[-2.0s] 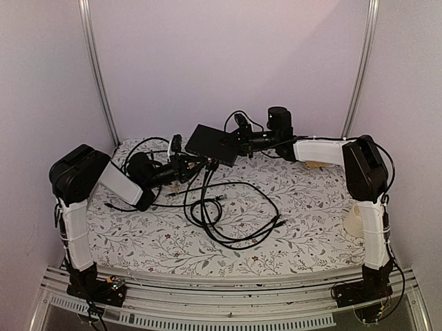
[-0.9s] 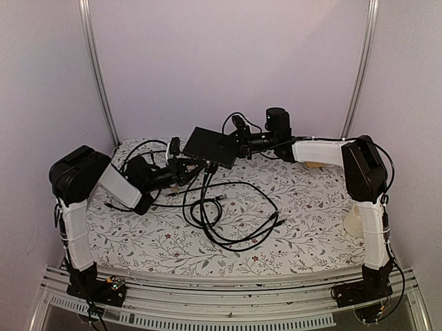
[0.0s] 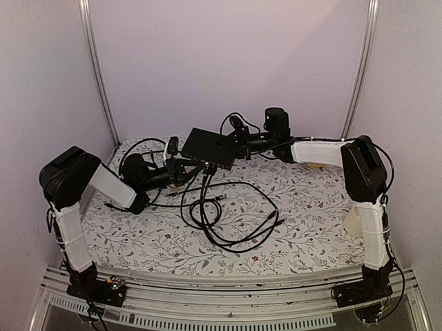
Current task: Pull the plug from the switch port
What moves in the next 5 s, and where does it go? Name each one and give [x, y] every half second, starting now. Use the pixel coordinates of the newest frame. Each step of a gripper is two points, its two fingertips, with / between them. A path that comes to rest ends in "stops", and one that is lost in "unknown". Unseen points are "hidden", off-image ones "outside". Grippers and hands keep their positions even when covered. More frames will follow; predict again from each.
black network switch: [209, 149] [208, 150] [206, 151] [223, 136] [225, 134] [225, 133] [226, 130] [229, 132] stops
black ethernet cable: [198, 205] [198, 206] [198, 207] [196, 212] [188, 210] [174, 203] [164, 203] stops
short black ethernet cable: [224, 215] [224, 216] [222, 216] [227, 206] [228, 203] stops
short black ethernet cable: [229, 218] [228, 219] [227, 219] [232, 209] [233, 206] [232, 206] stops
robot's left gripper: [203, 166]/[203, 165] [202, 167]/[202, 166] [200, 169]/[200, 168] [198, 178]/[198, 177] [184, 167]/[184, 166] [156, 153]/[156, 152] [139, 156]/[145, 148] [169, 157]/[174, 150] [196, 184]/[202, 177] [201, 189]/[209, 183] [200, 196]/[210, 191]
robot's right gripper: [219, 143]/[220, 148] [218, 144]/[219, 148] [217, 145]/[218, 150] [234, 130]/[235, 135] [232, 131]/[232, 136] [233, 131]/[233, 135] [234, 127]/[234, 132] [235, 129]/[235, 133] [241, 128]/[241, 133] stops

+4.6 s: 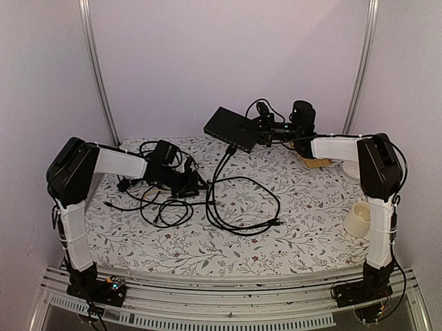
black network switch: [231, 130] [231, 131] [232, 132] [233, 132] [239, 127] [250, 121] [262, 118] [266, 115] [264, 121] [262, 129] [268, 126]
long black ethernet cable: [233, 203] [233, 203] [233, 202] [230, 196] [211, 176] [192, 160] [177, 152] [174, 162] [177, 168] [180, 161] [183, 164]
short black ethernet cable: [229, 201] [229, 201] [229, 201] [229, 199] [227, 189] [227, 177] [232, 171] [235, 169] [236, 176] [239, 185] [247, 181]
short black ethernet cable: [233, 203] [233, 203] [233, 203] [234, 200] [237, 186] [238, 175] [251, 179] [256, 180] [257, 186] [259, 194] [263, 193]
yellow ethernet cable: [168, 183] [168, 183] [168, 183] [168, 182] [165, 178] [160, 176] [159, 175] stops
robot's left gripper: [199, 193]/[208, 187] [203, 196]/[212, 190] [212, 196]/[212, 196] [207, 179]/[208, 178] [184, 139]/[184, 139] [163, 110]/[164, 109] [137, 89]/[138, 89] [123, 113]/[124, 112] [121, 128]/[121, 128] [141, 119]/[142, 118] [132, 131]/[132, 130]
robot's right gripper: [241, 127]/[241, 132] [241, 127]/[241, 132] [241, 129]/[241, 134] [243, 129]/[243, 134] [250, 124]/[249, 129] [260, 118]/[260, 123] [270, 117]/[270, 121] [276, 111]/[276, 116] [277, 117]/[277, 121] [264, 133]/[264, 138] [280, 123]/[280, 128]

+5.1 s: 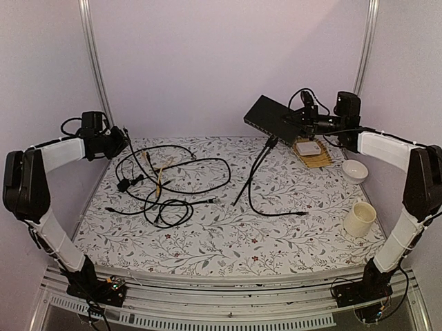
black network switch: [273, 121] [271, 113] [252, 121] [237, 129] [225, 136] [219, 141] [216, 143] [213, 145] stops
long black ethernet cable: [184, 173] [189, 183] stops
short black ethernet cable: [252, 173] [253, 177] [242, 184] [233, 191] [226, 196] [223, 198] stops
short black ethernet cable: [267, 190] [262, 185] [249, 191] [239, 197] [232, 201] [229, 203] [228, 204] stops
robot's left gripper: [128, 143]/[130, 140] [119, 155]/[127, 147] [165, 134]/[169, 129] [194, 149]/[197, 147] [201, 158]/[203, 157] [206, 165]/[208, 164] [209, 166]/[211, 165] [210, 163]/[212, 163] [213, 161]/[215, 160] [215, 161]/[217, 160] [213, 158]/[215, 156]
robot's right gripper: [281, 119]/[281, 123] [280, 111]/[280, 116] [263, 115]/[263, 119] [243, 126]/[243, 131] [233, 135]/[233, 140] [225, 140]/[225, 145] [223, 142]/[223, 147] [220, 144]/[220, 150] [221, 143]/[221, 148] stops

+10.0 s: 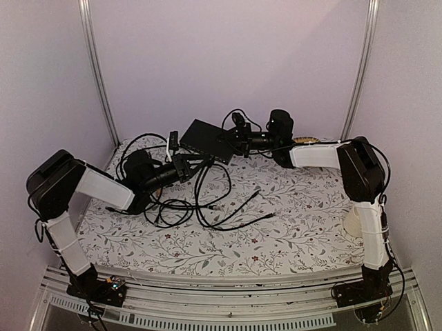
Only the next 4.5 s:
black network switch: [207, 141] [206, 140] [206, 139] [214, 134] [223, 129] [228, 126] [232, 125] [235, 124] [231, 126] [220, 129]
short black ethernet cable: [217, 201] [216, 201] [216, 201] [212, 200] [199, 197] [183, 193] [178, 194] [172, 195] stops
short black ethernet cable: [221, 206] [220, 206] [219, 205] [219, 202] [217, 195] [214, 189] [220, 188] [225, 186] [223, 188] [215, 194]
robot's left gripper: [207, 158]/[208, 158] [206, 157]/[207, 157] [205, 157]/[206, 156] [204, 157]/[205, 156] [196, 160]/[197, 160] [162, 146]/[163, 145] [138, 148]/[139, 147] [131, 158]/[136, 152] [132, 151]/[138, 144] [170, 159]/[172, 155]
robot's right gripper: [218, 137]/[218, 143] [218, 135]/[218, 141] [217, 134]/[217, 139] [220, 133]/[220, 138] [230, 127]/[230, 132] [240, 121]/[240, 126] [251, 118]/[250, 123] [250, 120]/[250, 125] [244, 120]/[243, 126] [231, 121]/[230, 127]

